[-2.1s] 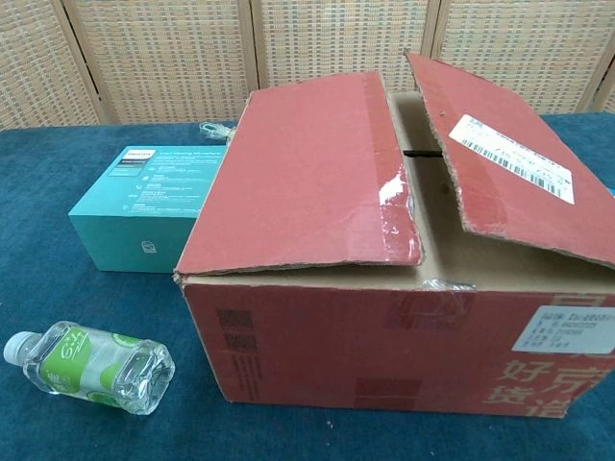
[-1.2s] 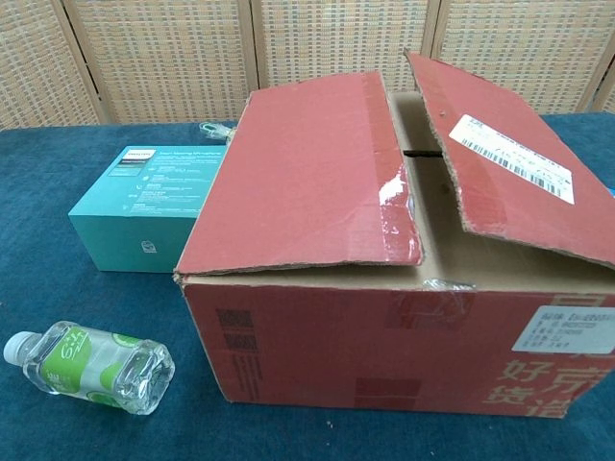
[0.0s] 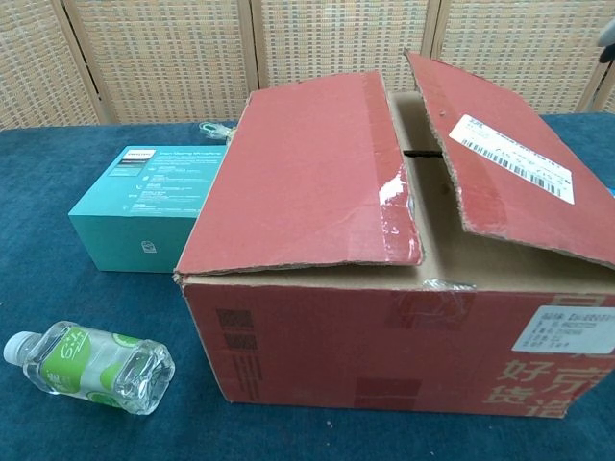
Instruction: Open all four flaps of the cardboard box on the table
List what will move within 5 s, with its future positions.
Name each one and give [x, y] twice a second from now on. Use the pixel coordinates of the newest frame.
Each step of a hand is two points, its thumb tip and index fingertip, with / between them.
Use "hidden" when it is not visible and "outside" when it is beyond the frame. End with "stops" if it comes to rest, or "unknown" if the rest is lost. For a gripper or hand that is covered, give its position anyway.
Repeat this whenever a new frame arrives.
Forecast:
right robot hand: [613, 5]/[600, 48] [573, 0]/[484, 55] [514, 12]/[419, 69] [462, 33]/[393, 94] [455, 38]/[405, 106] [468, 31]/[430, 102] [505, 0]/[464, 67] [543, 0]/[502, 34] outside outside outside

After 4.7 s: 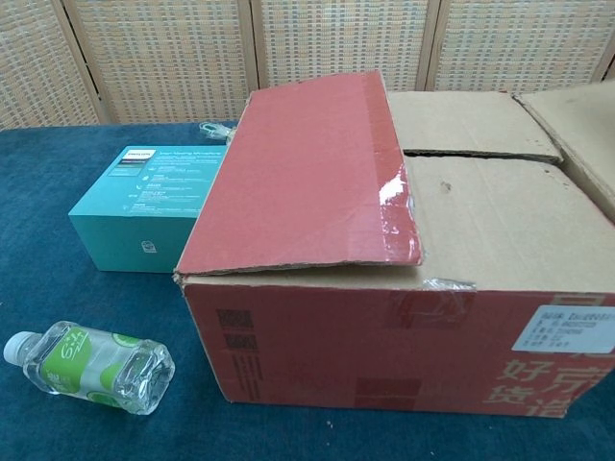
left robot hand: outside outside [0, 115]/[5, 61] [15, 77]/[105, 34] [110, 0]/[240, 20] [243, 21]/[332, 76] [335, 52]/[396, 121] [371, 78]/[414, 144] [371, 71]/[405, 141] [353, 38]/[387, 109] [302, 0]/[349, 49]

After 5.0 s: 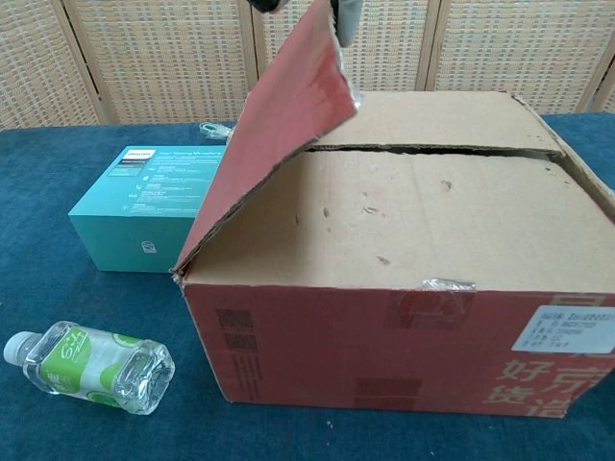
left robot hand: [296, 0]/[345, 43] outside outside [72, 0]/[113, 12] [125, 47]/[169, 2] [204, 83]/[247, 20] [268, 119]/[310, 49] [288, 159]/[326, 83] [298, 151]/[328, 78] [289, 93]/[319, 33] [286, 34]/[315, 0]

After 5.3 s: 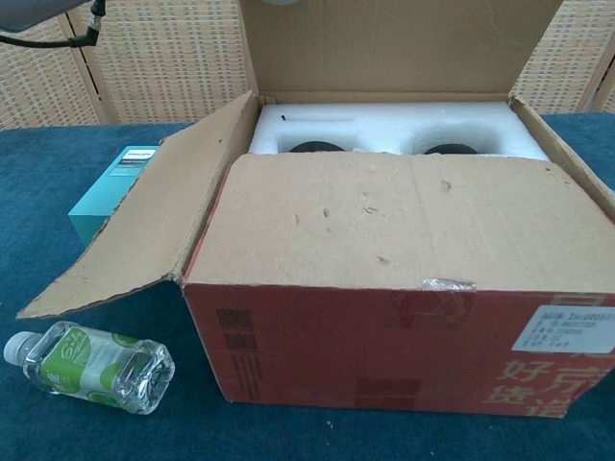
left robot hand: [292, 0]/[322, 0] [294, 2]/[322, 0] [264, 12]/[292, 0] [263, 17]/[279, 17] [273, 61]/[278, 68] [300, 104]/[297, 119] [327, 138]/[319, 148] [338, 142]/[328, 145] [338, 81]/[331, 111] [317, 20]/[324, 77] [293, 0]/[314, 52]

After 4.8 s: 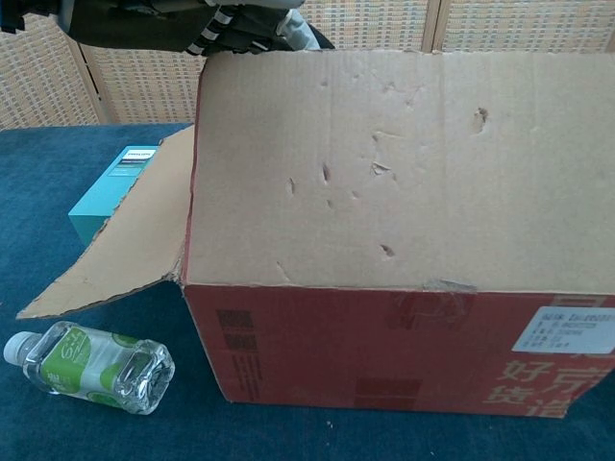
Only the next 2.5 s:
left robot hand: [302, 0]/[315, 63] [277, 0]/[310, 37] [243, 0]/[294, 31] [210, 0]/[272, 64] [188, 0]/[266, 101] [155, 40]/[239, 85]

